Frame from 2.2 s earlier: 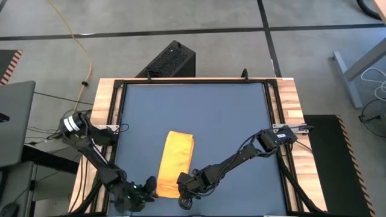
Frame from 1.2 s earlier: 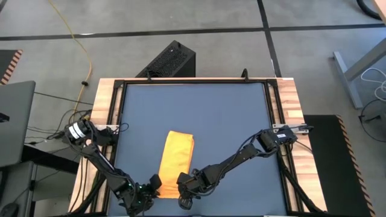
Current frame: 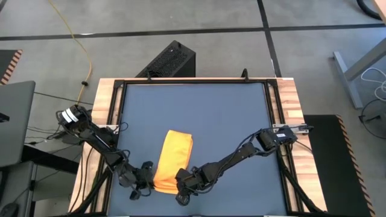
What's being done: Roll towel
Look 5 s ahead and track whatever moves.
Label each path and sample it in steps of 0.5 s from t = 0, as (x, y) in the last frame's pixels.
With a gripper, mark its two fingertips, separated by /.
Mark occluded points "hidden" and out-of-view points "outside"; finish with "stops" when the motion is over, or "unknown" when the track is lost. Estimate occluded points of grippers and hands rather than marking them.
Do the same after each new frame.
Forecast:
robot's left gripper: (155, 189)/(155, 189) (156, 190)/(156, 190) (157, 189)/(157, 189) (157, 189)/(157, 189) (157, 191)/(157, 191) (156, 192)/(156, 192) (152, 191)/(152, 191) (152, 189)/(151, 191) (148, 193)/(146, 195) (156, 200)/(152, 205) (161, 190)/(158, 196)
robot's right gripper: (181, 190)/(183, 187) (180, 195)/(181, 190) (179, 195)/(179, 189) (180, 195)/(180, 189) (180, 190)/(180, 187) (178, 198)/(178, 198) (176, 194)/(176, 194) (177, 188)/(177, 188) stops

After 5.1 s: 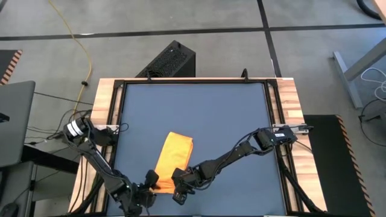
robot's left gripper: (161, 189)/(158, 195) (158, 187)/(157, 190) (155, 192)/(155, 192) (151, 185)/(151, 185) (152, 184)/(152, 184) (152, 183)/(152, 183) (152, 183)/(152, 183) (153, 183)/(153, 183) (150, 182)/(148, 184) (151, 184)/(148, 187) (152, 197)/(149, 200)
robot's right gripper: (177, 187)/(177, 187) (176, 187)/(177, 187) (177, 189)/(178, 189) (176, 187)/(177, 187) (175, 188)/(177, 185) (173, 195)/(173, 190) (171, 193)/(170, 187) (172, 189)/(172, 184) (173, 191)/(173, 191) (173, 196)/(173, 195) (172, 196)/(173, 195)

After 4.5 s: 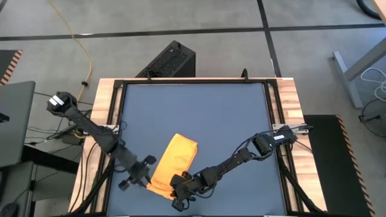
robot's left gripper: (151, 184)/(148, 187) (152, 197)/(149, 200) (158, 192)/(156, 195) (157, 190)/(155, 192) (157, 186)/(155, 188) (158, 184)/(157, 186) (158, 184)/(156, 186) (158, 183)/(157, 186) (160, 182)/(158, 184) (158, 183)/(157, 186) (157, 187)/(155, 190)
robot's right gripper: (173, 196)/(173, 195) (172, 196)/(173, 195) (172, 196)/(173, 195) (172, 196)/(173, 195) (173, 195)/(173, 195) (171, 196)/(172, 194) (173, 197)/(175, 192) (173, 197)/(174, 191) (174, 197)/(175, 190) (175, 192)/(175, 187) (176, 193)/(176, 193)

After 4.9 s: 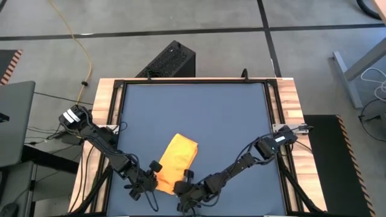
orange towel: (176, 165) (177, 168) (178, 171) (180, 174) (175, 172) (169, 160) stops
robot's left gripper: (157, 185)/(155, 188) (158, 193)/(156, 196) (173, 179)/(171, 182) (169, 177)/(169, 177) (162, 178)/(162, 178) (160, 165)/(160, 166) (160, 182)/(157, 189) (164, 184)/(161, 191) (164, 179)/(162, 186) (161, 181)/(161, 181) (157, 186)/(157, 186)
robot's right gripper: (174, 191)/(175, 191) (181, 199)/(181, 199) (183, 201)/(183, 200) (185, 197)/(185, 197) (186, 192)/(186, 191) (179, 183)/(179, 183) (177, 184)/(177, 184) (177, 184)/(177, 184) (176, 184)/(176, 183) (178, 188)/(179, 186) (184, 195)/(185, 192)

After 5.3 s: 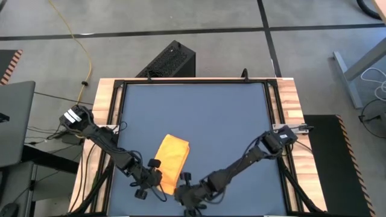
robot's left gripper: (158, 185)/(158, 185) (161, 182)/(161, 182) (162, 182)/(162, 182) (162, 183)/(162, 183) (160, 186)/(160, 186) (157, 182)/(155, 186) (157, 185)/(154, 188) (162, 183)/(160, 186) (163, 180)/(160, 184) stops
robot's right gripper: (174, 199)/(174, 195) (172, 195)/(171, 184) (174, 190)/(175, 180) (175, 190)/(176, 184) (175, 194)/(175, 193) (175, 194)/(176, 193) (176, 193)/(177, 193) (176, 192)/(177, 192) (174, 193)/(177, 191) (172, 196)/(179, 190) (179, 204)/(182, 193)

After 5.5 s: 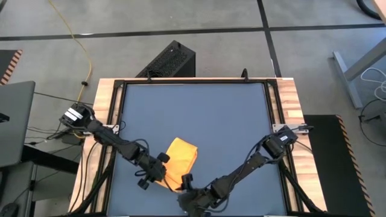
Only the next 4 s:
orange towel: (177, 165) (177, 164) (177, 165) (181, 173) (183, 177) (185, 175) (179, 171) stops
robot's left gripper: (165, 177)/(162, 180) (164, 178)/(162, 181) (163, 182)/(160, 185) (164, 183)/(161, 186) (176, 172)/(174, 175) (172, 173)/(172, 173) (167, 168)/(167, 168) (167, 172)/(165, 175) (168, 180)/(163, 188)
robot's right gripper: (178, 201)/(176, 190) (177, 196)/(176, 186) (178, 189)/(178, 188) (178, 203)/(178, 202) (179, 202)/(180, 201) (186, 197)/(186, 196) (183, 198)/(184, 197) (180, 196)/(181, 196) (179, 197)/(179, 196)

